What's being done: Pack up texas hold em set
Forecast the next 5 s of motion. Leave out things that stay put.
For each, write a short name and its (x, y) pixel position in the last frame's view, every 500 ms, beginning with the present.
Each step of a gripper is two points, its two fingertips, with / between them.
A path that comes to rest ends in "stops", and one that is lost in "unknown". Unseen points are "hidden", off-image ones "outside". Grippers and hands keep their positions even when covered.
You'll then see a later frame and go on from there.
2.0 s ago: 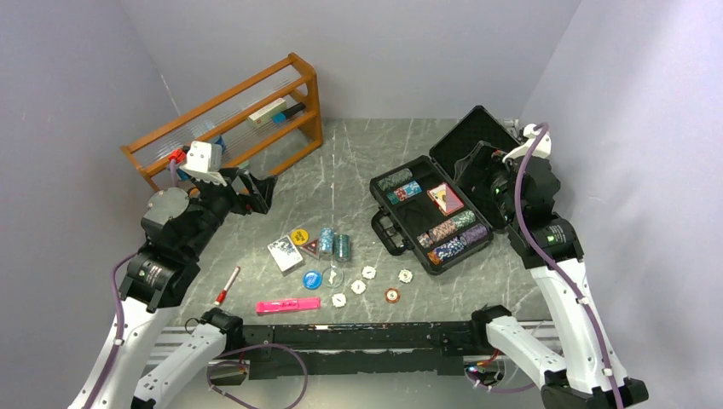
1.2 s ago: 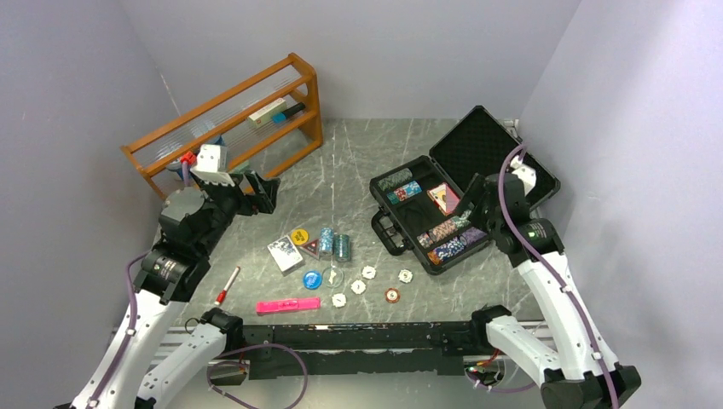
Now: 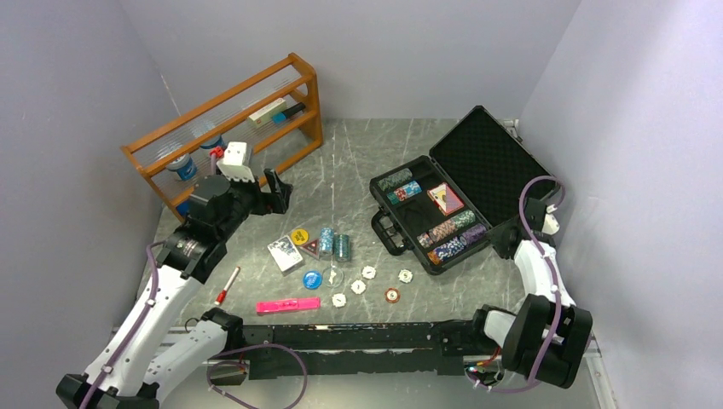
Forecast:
black poker case: (461, 190) (456, 185) (443, 173) stops
robot's left gripper: (259, 182)/(291, 186) (259, 184)/(291, 187) (259, 184)/(291, 187) (248, 186)/(282, 185) (240, 187)/(274, 184) (236, 192)/(270, 188) (234, 195)/(269, 191) stops
robot's right gripper: (491, 237)/(496, 245) (487, 232)/(488, 234) (474, 213)/(475, 214) (456, 195)/(472, 206) (348, 242)/(370, 240) (334, 252)/(352, 249) (341, 247)/(355, 246) (345, 210)/(357, 212) (379, 159)/(390, 167) (395, 150)/(403, 159) (396, 150)/(404, 159)

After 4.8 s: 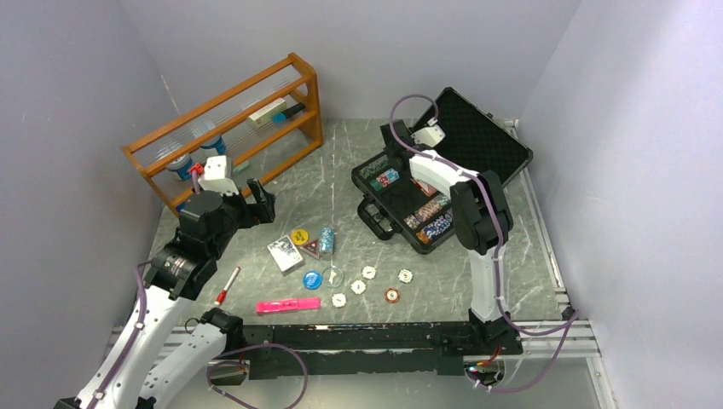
light blue chip stack: (327, 241) (327, 241) (327, 241) (327, 241) (327, 241) (327, 241) (327, 241) (364, 196) (399, 164) hidden hidden
robot's right gripper: (396, 149)/(404, 159) (390, 149)/(397, 159) (396, 139)/(408, 156) (394, 141)/(407, 152) (330, 196)/(354, 196) (322, 238)/(342, 237) (320, 243)/(333, 243) (349, 206)/(360, 209) (403, 150)/(412, 158) (405, 153)/(413, 161) (406, 158)/(413, 166)

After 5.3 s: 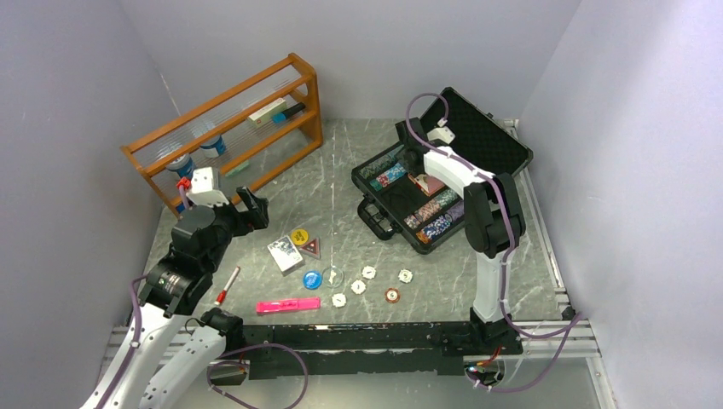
robot's left gripper: (231, 205)/(265, 199) (230, 206)/(264, 200) (230, 206)/(264, 200) (232, 206)/(266, 200) (229, 206)/(263, 199) (225, 206)/(259, 198) (207, 216)/(241, 202) (197, 219)/(231, 202) (163, 205)/(199, 183) stops
robot's right gripper: (404, 160)/(412, 168) (400, 151)/(415, 167) (412, 147)/(419, 152) (402, 155)/(408, 158) (385, 159)/(402, 163) (329, 242)/(356, 230) (329, 290)/(348, 272) (318, 283)/(338, 264) (274, 257)/(298, 242) stops

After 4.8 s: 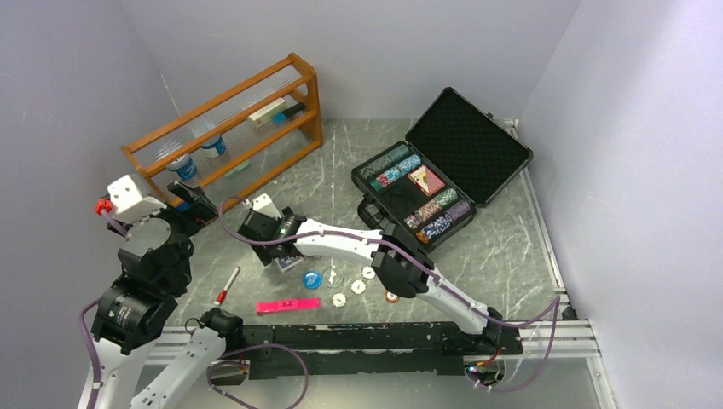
blue and white card deck: (286, 254) (286, 254) (295, 244) (365, 179) (393, 182) (400, 196) stops
robot's left gripper: (162, 208)/(198, 186) (167, 209)/(203, 188) (171, 208)/(207, 188) (171, 208)/(206, 188) (183, 205)/(219, 188) (193, 204)/(227, 187) (200, 202)/(235, 186) (200, 203)/(234, 187) (198, 204)/(232, 188) (206, 206)/(240, 191) (220, 207)/(253, 192)
robot's right gripper: (272, 254)/(296, 238) (274, 253)/(293, 242) (274, 244)/(293, 232) (347, 165)/(369, 158) (380, 178)/(399, 168) (388, 197)/(404, 185) (389, 203)/(404, 190) (388, 200)/(404, 189) (389, 187)/(410, 177) (402, 203)/(416, 205) (406, 205)/(413, 206)

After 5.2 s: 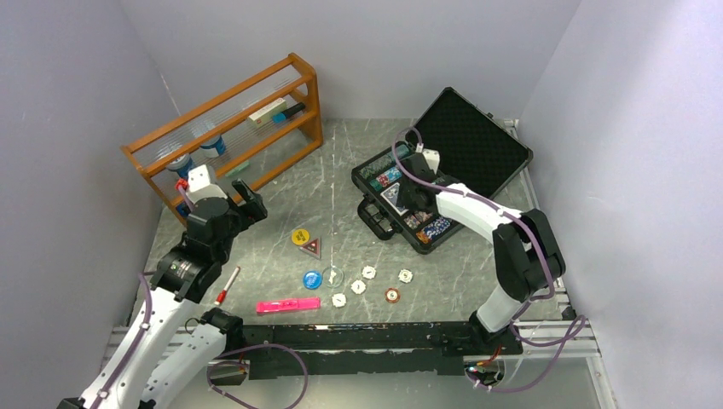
robot's left gripper: (227, 210)/(259, 196) (232, 212)/(262, 199) (233, 215)/(263, 202) (229, 217)/(260, 203) (195, 203)/(230, 188) (184, 208)/(221, 192) (189, 215)/(224, 199) (187, 218)/(223, 202) (188, 219)/(223, 203) (192, 218)/(227, 203) (203, 212)/(238, 198)
robot's right gripper: (403, 202)/(417, 204) (395, 193)/(408, 194) (394, 190)/(406, 191) (378, 188)/(395, 187) (319, 228)/(348, 221) (297, 252)/(326, 246) (296, 250)/(322, 247) (307, 247)/(327, 245) (322, 235)/(343, 231) (364, 191)/(385, 193) (414, 173)/(434, 173)

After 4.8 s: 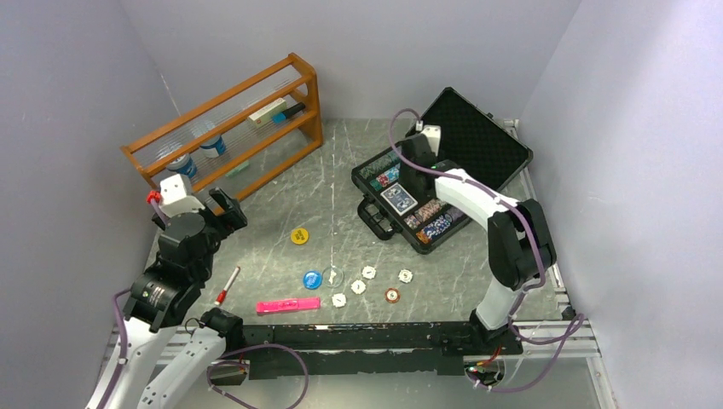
robot's right gripper: (408, 177)/(428, 179) (412, 174)/(431, 172) (415, 175)/(434, 176) (412, 174)/(438, 178) (400, 157)/(428, 161) (328, 239)/(354, 224) (327, 298)/(346, 272) (326, 294)/(343, 271) (323, 282)/(336, 268) (348, 213)/(366, 205) (405, 181)/(424, 182)

